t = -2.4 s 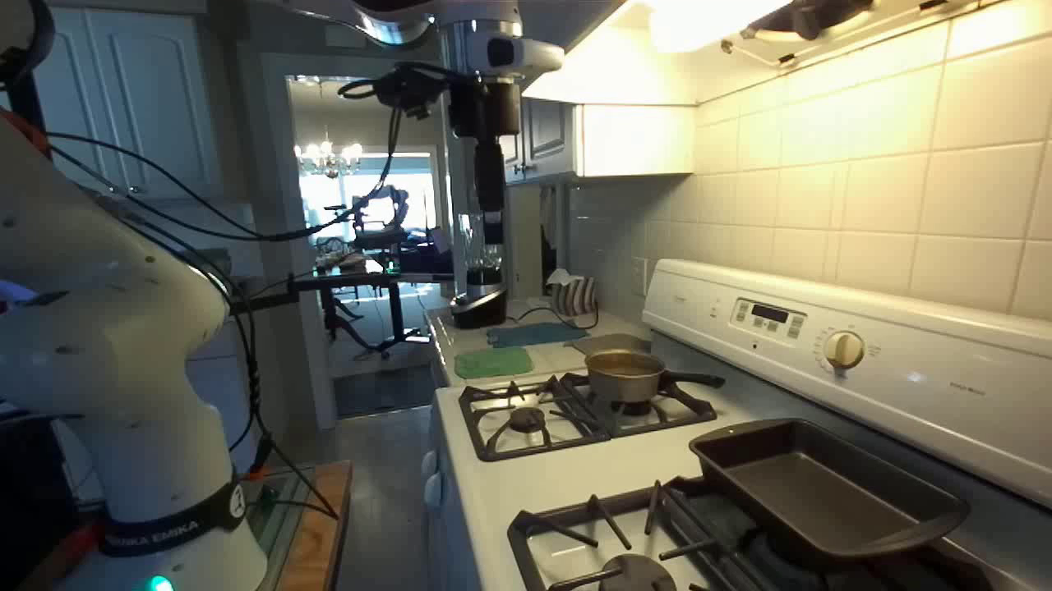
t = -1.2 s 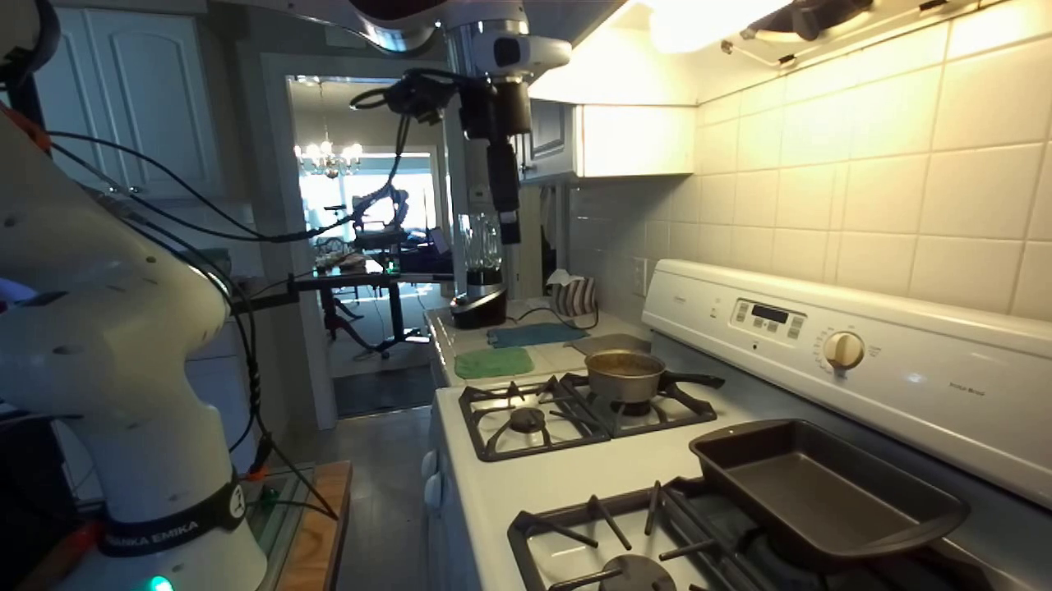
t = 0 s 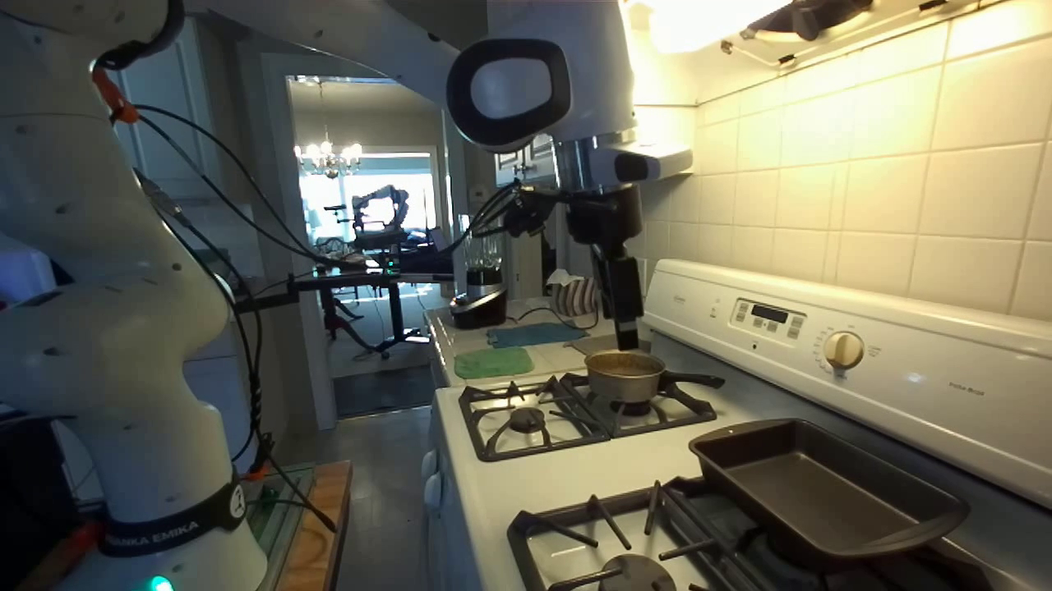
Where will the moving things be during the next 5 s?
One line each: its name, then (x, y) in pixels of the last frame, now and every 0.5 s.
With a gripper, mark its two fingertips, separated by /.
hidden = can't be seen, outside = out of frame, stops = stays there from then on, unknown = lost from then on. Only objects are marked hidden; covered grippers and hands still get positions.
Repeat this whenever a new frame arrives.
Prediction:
dark rectangular baking pan: (822, 488) (822, 488) (822, 488) (822, 488) (822, 488) (822, 488) (822, 488) (822, 488) (822, 488) (775, 488) (781, 491)
gripper: (629, 347)/(614, 319) (685, 401)/(674, 361) (709, 451)/(726, 406) (693, 475)/(740, 441) (690, 477)/(738, 445) (687, 507)/(733, 474) (708, 529)/(749, 490) (730, 540)/(767, 499) (750, 541)/(769, 518) (759, 534)/(762, 531) (759, 536)/(762, 533)

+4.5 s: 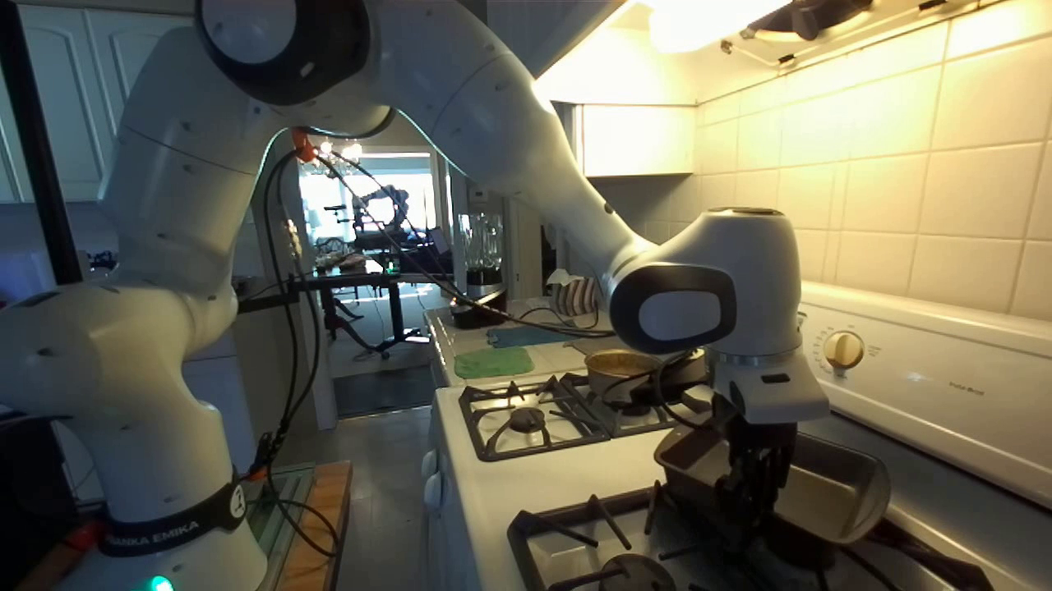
dark rectangular baking pan: (774, 488) (780, 491) (759, 497) (729, 503) (692, 510) (670, 517) (657, 525) (654, 536) stops
gripper: (759, 534)/(763, 530) (759, 536)/(762, 533) (752, 549)/(754, 546) (733, 569)/(734, 564) (712, 583)/(712, 577) outside/(705, 589) outside outside outside outside outside

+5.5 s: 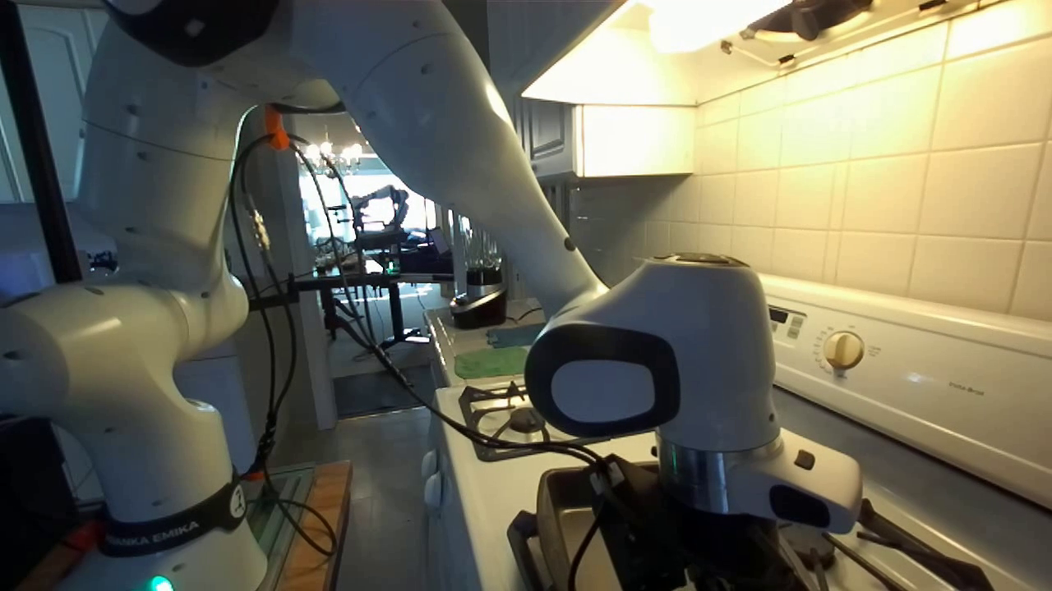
gripper: outside outside outside/(707, 539) (710, 523)/(707, 467) (679, 457)/(682, 419) (644, 416)/(641, 388) (644, 415)/(640, 388) (649, 408)/(642, 381) (654, 401)/(643, 373) (655, 393)/(640, 367) (652, 400)/(638, 376)

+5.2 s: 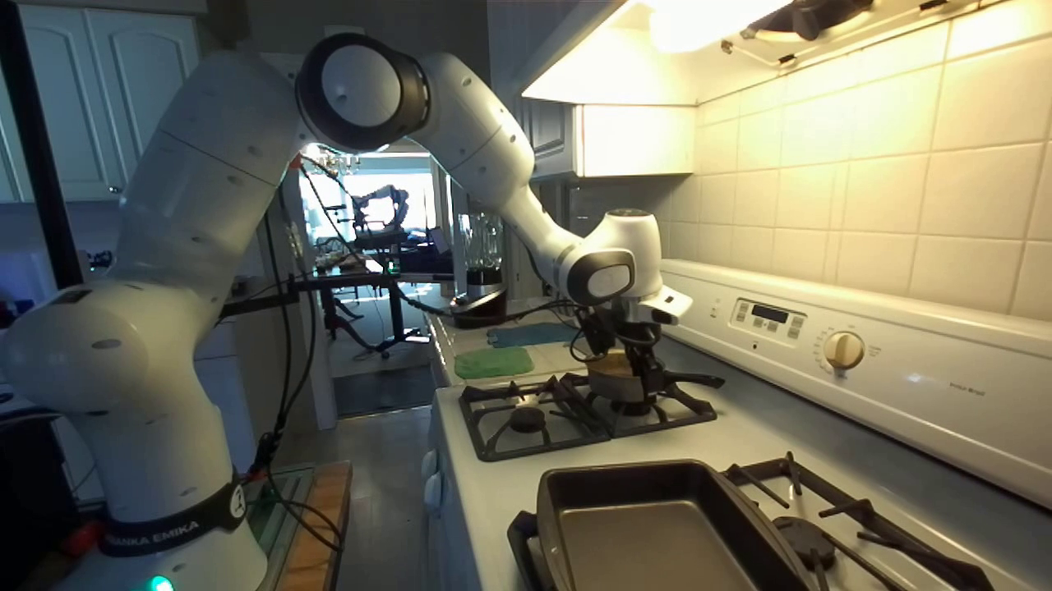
metal saucepan with black handle: (630, 378) (630, 378) (641, 381) (652, 389) (663, 398) (673, 402) (686, 407) (706, 415) (725, 422) (746, 432) (768, 444)
gripper: (650, 402)/(639, 383) (645, 398)/(643, 394) (649, 399)/(649, 398) (659, 407)/(658, 406) (663, 420)/(662, 418) (666, 424)/(666, 423) (679, 429)/(679, 427) (693, 437)/(693, 436) (712, 445)/(712, 443) (732, 463)/(732, 461) (751, 475)/(751, 473)

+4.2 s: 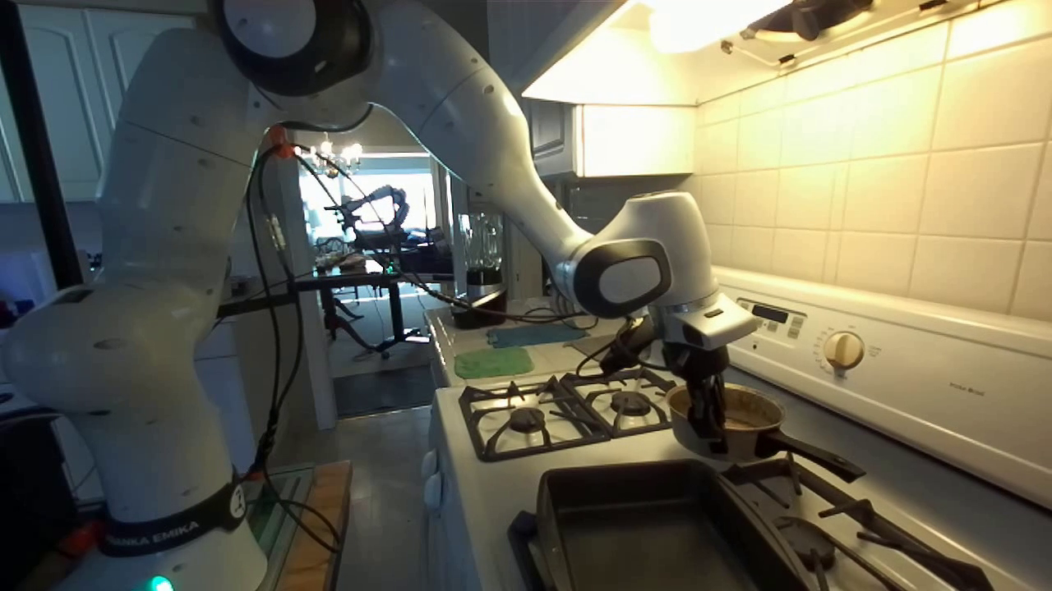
metal saucepan with black handle: (733, 425) (755, 437) (776, 448) (791, 459) (803, 469) (811, 476) stops
gripper: (720, 451)/(721, 449) (740, 470)/(741, 467) (756, 479)/(757, 477) (768, 490)/(769, 487) (779, 503)/(780, 500) (784, 511)/(785, 508) (785, 514)/(786, 511) (786, 517)/(791, 503) (785, 519)/(800, 482) (783, 491)/(800, 448) (743, 465)/(765, 428)

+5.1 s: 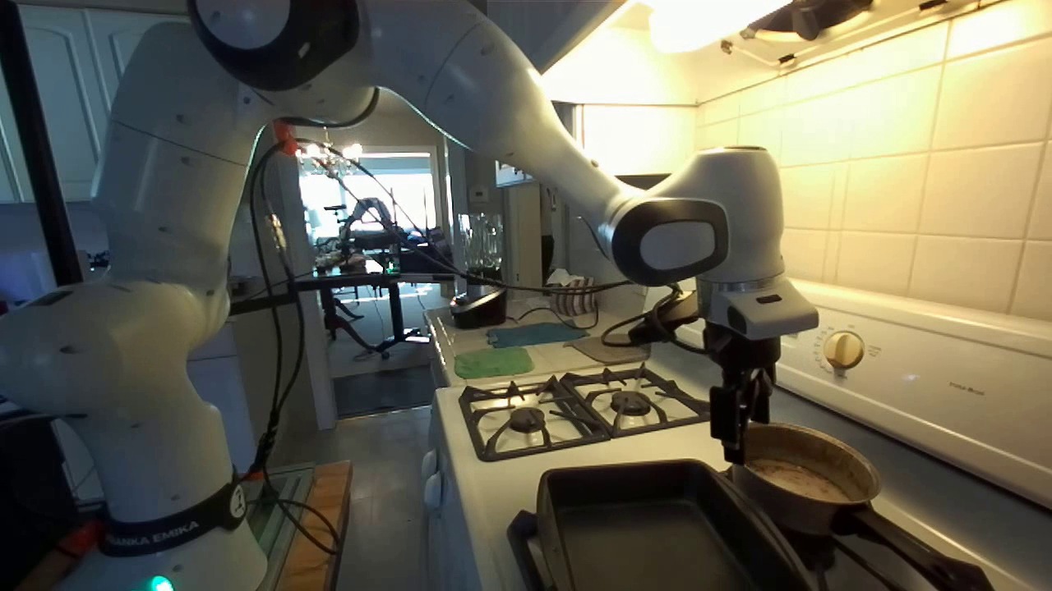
gripper: (737, 462)/(760, 425) (681, 447)/(714, 416) (620, 449)/(669, 428) (580, 476)/(642, 461) (534, 495)/(600, 482) (502, 523)/(577, 512) (494, 553)/(574, 539) (477, 586)/(562, 570) outside outside/(632, 558) outside/(663, 566)

